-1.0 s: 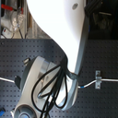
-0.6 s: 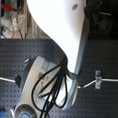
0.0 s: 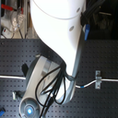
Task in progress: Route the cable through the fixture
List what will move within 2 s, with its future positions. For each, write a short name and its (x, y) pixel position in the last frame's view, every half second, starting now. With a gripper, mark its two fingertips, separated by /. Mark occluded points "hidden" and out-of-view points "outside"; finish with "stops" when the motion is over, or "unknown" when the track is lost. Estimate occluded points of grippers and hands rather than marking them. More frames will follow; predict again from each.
white cable: (59, 82) (59, 80) (59, 79) (59, 78) (59, 77)
robot gripper: (49, 82)/(50, 80) (46, 79)/(48, 76) (44, 76)/(46, 74) (43, 75)/(45, 73) (40, 72)/(43, 71)

